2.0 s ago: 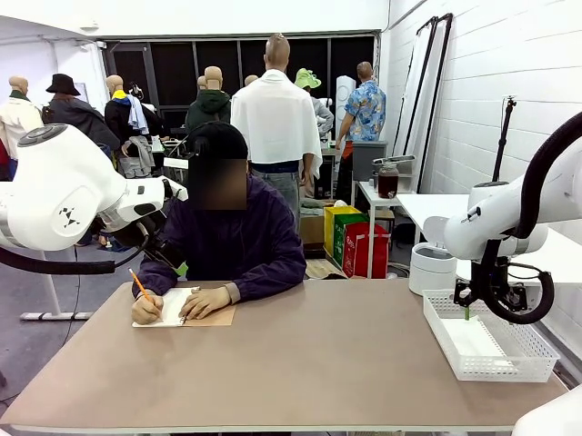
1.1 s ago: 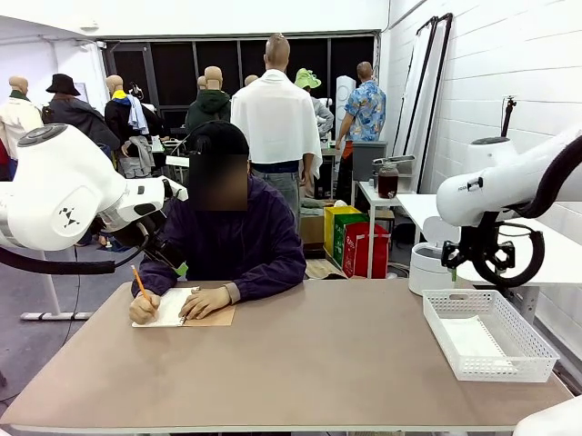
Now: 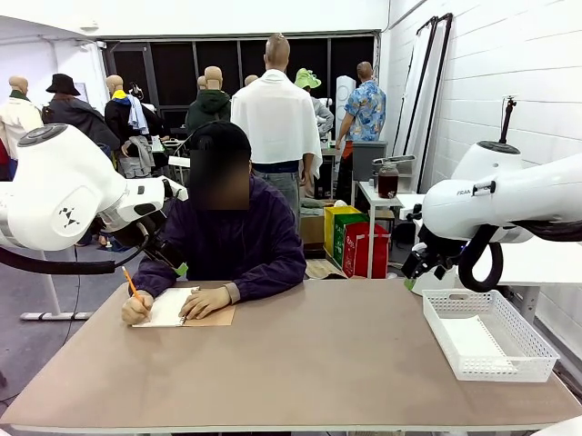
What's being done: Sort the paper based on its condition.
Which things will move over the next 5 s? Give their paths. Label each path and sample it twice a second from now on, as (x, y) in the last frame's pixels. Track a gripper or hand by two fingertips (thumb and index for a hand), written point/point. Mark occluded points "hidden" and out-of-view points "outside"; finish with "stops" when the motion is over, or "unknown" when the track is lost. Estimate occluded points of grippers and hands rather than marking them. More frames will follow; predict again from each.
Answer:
orange pencil: (136, 293) (134, 293) (131, 294) (130, 294) (140, 289) (153, 284) (192, 278) (247, 301) (254, 309) stops
right gripper: (407, 288)/(435, 282) (397, 280)/(419, 275) (381, 268)/(393, 263) (375, 267)/(385, 262) stops
hand on the left: (148, 310)/(145, 316) (145, 309)/(142, 315) (142, 310)/(139, 316) (140, 310)/(136, 316) (146, 302)/(141, 308) (155, 292)/(149, 298) (192, 277)/(196, 279) (179, 300)/(173, 307) (178, 316)/(171, 325) (179, 315)/(173, 324) (180, 313)/(175, 321)
hand on the right: (190, 296)/(180, 315) (190, 296)/(180, 315) (190, 296)/(180, 315) (190, 296)/(180, 315) (192, 289)/(183, 308) (194, 280)/(187, 298) (211, 274)/(210, 284) (246, 294)/(249, 300) (250, 304)/(258, 304) (244, 301)/(253, 303) (231, 294)/(239, 299)

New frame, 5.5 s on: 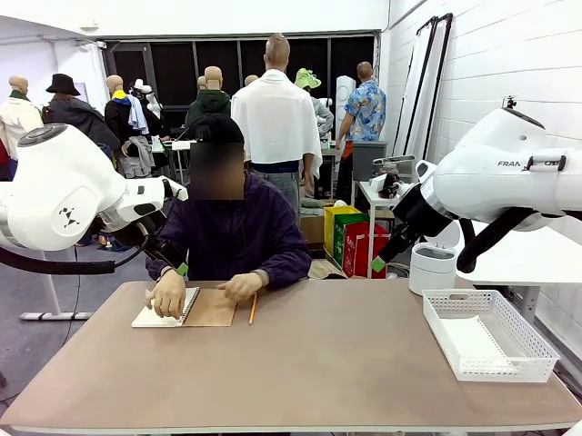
white notebook sheet: (166, 307) (169, 303) (180, 296) (189, 286) (198, 275) (205, 267) (205, 265) (206, 264) (207, 263) (208, 262) (208, 255)
hand on the left: (182, 311)/(176, 318) (185, 311)/(178, 318) (194, 306)/(185, 315) (207, 289)/(200, 297) (220, 271)/(215, 279) (227, 258)/(223, 266) (210, 264)/(207, 272) (192, 270)/(191, 277) (178, 275)/(178, 282) (181, 270)/(183, 280) (186, 254)/(197, 267)
hand on the right: (218, 287)/(226, 295) (205, 300)/(200, 315) (208, 303)/(202, 319) (209, 304)/(202, 319) (209, 305)/(203, 319) (210, 303)/(205, 316) (215, 292)/(213, 302) (220, 282)/(222, 289) (225, 273)/(229, 278) (225, 273)/(229, 277) (230, 265)/(228, 271)

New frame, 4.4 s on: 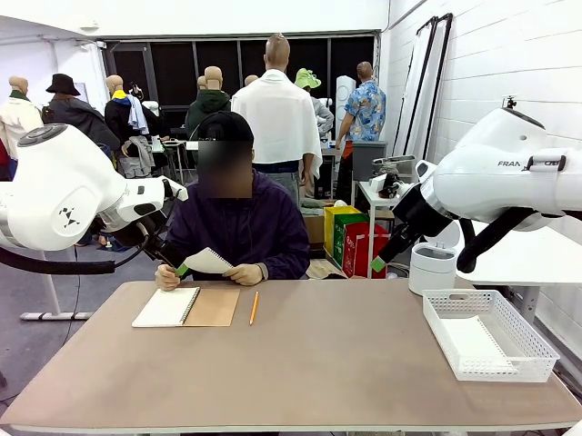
white notebook sheet: (207, 263) (209, 258) (210, 247) (224, 253) (260, 259) (300, 264) (311, 266) (316, 269) stops
right gripper: (375, 268)/(384, 263) (375, 268)/(384, 263) (375, 268)/(384, 263) (375, 268)/(384, 263) (374, 263)/(384, 259) (367, 249)/(385, 251) (359, 240)/(384, 252) (358, 243)/(384, 256) (353, 242)/(378, 262) (345, 247)/(368, 271) (335, 245)/(354, 275)
hand on the left: (179, 275)/(179, 282) (186, 255)/(195, 271) (188, 253)/(204, 257) (195, 261)/(209, 268) (206, 261)/(214, 273) (206, 262)/(214, 274) (208, 262)/(215, 275) (210, 262)/(217, 275) (212, 262)/(217, 275) (216, 265)/(218, 277) (219, 269)/(218, 278)
hand on the right: (225, 273)/(229, 278) (227, 268)/(229, 273) (239, 255)/(227, 263) (246, 260)/(236, 267) (270, 262)/(260, 271) (293, 263)/(285, 276) (299, 265)/(291, 279) (301, 268)/(293, 281) stops

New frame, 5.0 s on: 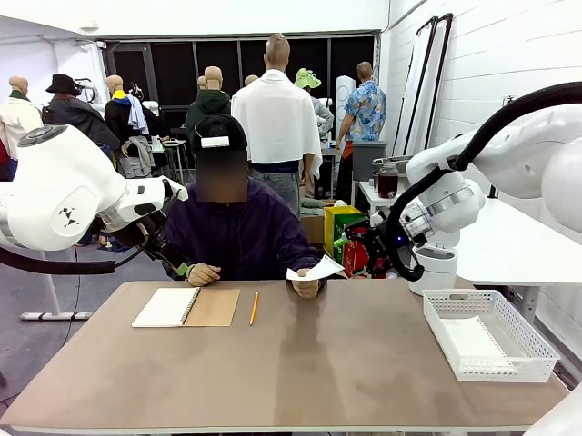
orange pencil: (254, 309) (254, 309) (254, 309) (254, 309) (254, 309) (238, 296) (199, 271) (164, 271) (156, 286) (157, 295) (157, 296)
white notebook sheet: (316, 270) (316, 270) (316, 271) (315, 271) (320, 270) (368, 266) (424, 280) (421, 280) (439, 283) (456, 291) (463, 303)
right gripper: (335, 245)/(354, 275) (328, 252)/(346, 281) (326, 261)/(337, 275) (328, 265)/(331, 269) (334, 257)/(336, 260) (379, 250)/(381, 252) (430, 262)/(432, 264) (427, 262)/(430, 264) (446, 265)/(449, 266) (464, 274)/(466, 276) (469, 289)/(472, 291)
hand on the left: (219, 269)/(218, 278) (220, 271)/(219, 278) (220, 271)/(219, 278) (220, 271)/(219, 278) (220, 271)/(219, 278) (215, 270)/(217, 276) (199, 270)/(204, 271) (168, 268)/(167, 274) (169, 294)/(166, 300) (172, 308)/(170, 314) (172, 308)/(169, 314)
hand on the right: (302, 271)/(294, 282) (302, 271)/(294, 282) (302, 271)/(294, 282) (302, 271)/(295, 285) (289, 277)/(289, 293) (239, 289)/(249, 295) (211, 270)/(211, 277) (194, 288)/(185, 302) (191, 294)/(181, 311) stops

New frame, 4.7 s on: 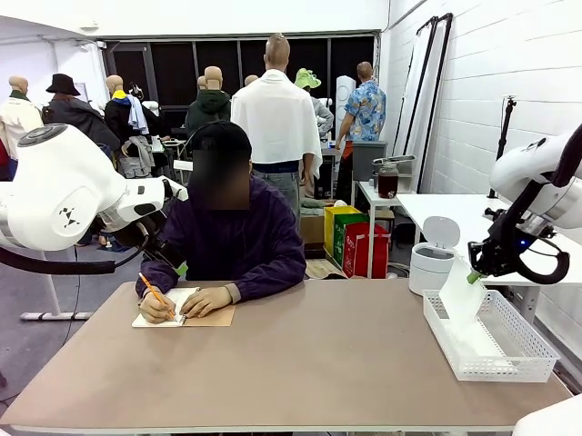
orange pencil: (157, 296) (157, 295) (157, 295) (154, 295) (149, 295) (144, 296) (142, 295) (140, 295) (138, 295) (134, 295) (131, 296)
white notebook sheet: (462, 295) (463, 309) (464, 322) (468, 332) (473, 340) stops
right gripper: (469, 280)/(472, 282) (470, 296)/(472, 297) (470, 312)/(473, 313) (470, 319)/(483, 322) (471, 320)/(501, 327) (466, 314)/(508, 322) (459, 302)/(502, 309) (452, 290)/(496, 296) (442, 282)/(483, 287) (425, 282)/(461, 284) (408, 282)/(438, 281)
hand on the left: (173, 308)/(170, 314) (172, 308)/(169, 315) (171, 309)/(167, 315) (168, 309)/(164, 315) (164, 309)/(160, 315) (159, 310)/(156, 316) (157, 309)/(153, 316) (154, 309)/(151, 316) (152, 309)/(148, 316) (148, 310)/(144, 317) (145, 311)/(141, 318)

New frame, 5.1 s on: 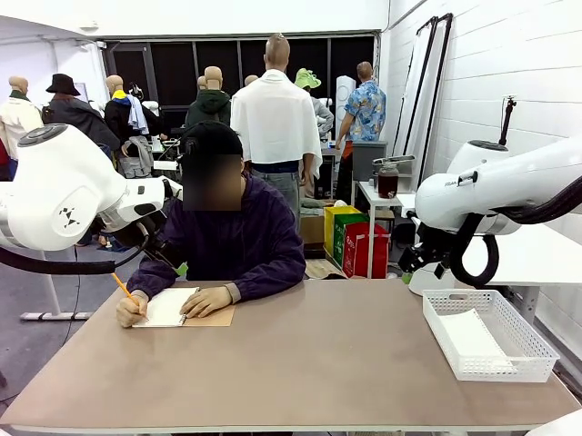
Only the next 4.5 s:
orange pencil: (130, 296) (128, 295) (125, 294) (123, 293) (136, 289) (199, 282) (243, 293) (256, 302) stops
right gripper: (405, 282)/(434, 281) (388, 279)/(411, 276) (372, 277)/(389, 272) (356, 274)/(366, 268) stops
hand on the left: (145, 312)/(140, 318) (141, 312)/(136, 318) (138, 312)/(132, 317) (135, 312)/(127, 317) (142, 304)/(134, 309) (188, 280)/(187, 285) (189, 297)/(185, 307) (176, 314)/(172, 323) stops
hand on the right: (192, 295)/(181, 312) (192, 295)/(181, 312) (192, 295)/(181, 312) (192, 295)/(181, 312) (193, 292)/(182, 304) (215, 279)/(210, 290) (241, 290)/(244, 295) (252, 301)/(259, 302) (240, 296)/(247, 299) (221, 288)/(227, 294)

